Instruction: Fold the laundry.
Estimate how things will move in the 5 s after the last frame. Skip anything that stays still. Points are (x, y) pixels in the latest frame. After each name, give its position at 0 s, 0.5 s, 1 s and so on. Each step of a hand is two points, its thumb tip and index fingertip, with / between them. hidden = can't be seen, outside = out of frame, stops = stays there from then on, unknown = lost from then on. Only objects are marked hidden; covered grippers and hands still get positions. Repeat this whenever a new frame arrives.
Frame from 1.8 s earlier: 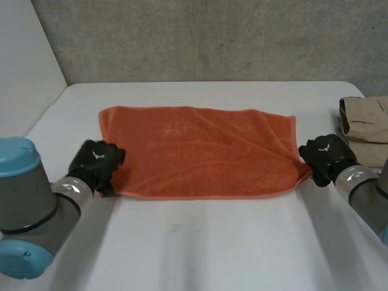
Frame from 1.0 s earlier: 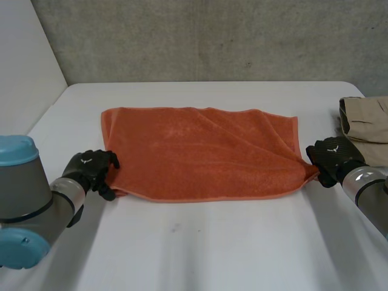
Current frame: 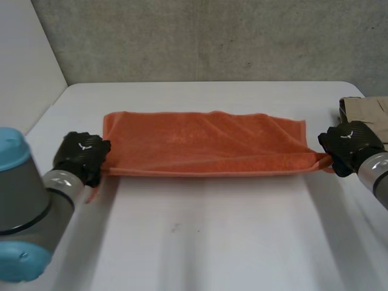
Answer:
orange towel: (207, 146) (217, 184) (207, 159) (209, 161) (210, 163) (211, 163) (212, 163) (212, 162) (250, 168) (212, 159) (205, 168)
left robot hand: (97, 181)/(105, 159) (110, 193)/(125, 172) (136, 131)/(143, 119) (123, 152)/(134, 125) (109, 172)/(124, 130) (107, 179)/(123, 134) (106, 183)/(124, 137) (106, 186)/(124, 140) (94, 176)/(110, 126) (83, 167)/(98, 114) (107, 160)/(123, 107)
right robot hand: (338, 171)/(324, 147) (350, 201)/(327, 179) (313, 142)/(306, 129) (307, 148)/(300, 133) (300, 153)/(294, 137) (308, 161)/(302, 143) (320, 169)/(313, 150) (332, 178)/(324, 156) outside (191, 139)/(168, 113) (200, 169)/(175, 125)

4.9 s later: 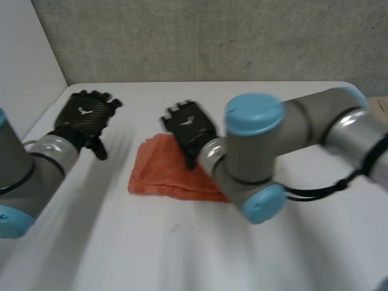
orange towel: (204, 168) (206, 169) (214, 171) (225, 176) (211, 178) (211, 178) (210, 178) (207, 171) (231, 157) (304, 107) (364, 67)
left robot hand: (104, 158)/(120, 104) (119, 168)/(136, 118) (130, 173)/(146, 123) (143, 156)/(158, 98) (174, 169)/(187, 116) (182, 193)/(198, 141) (185, 170)/(215, 112) (187, 157)/(226, 94) stops
right robot hand: (191, 167)/(164, 121) (235, 177)/(220, 145) (276, 180)/(268, 156) (267, 166)/(251, 128) (234, 184)/(221, 134) (240, 205)/(226, 160) (229, 211)/(213, 164) (219, 203)/(202, 160) (244, 178)/(229, 146) (320, 115)/(309, 86) (366, 40)/(361, 9)

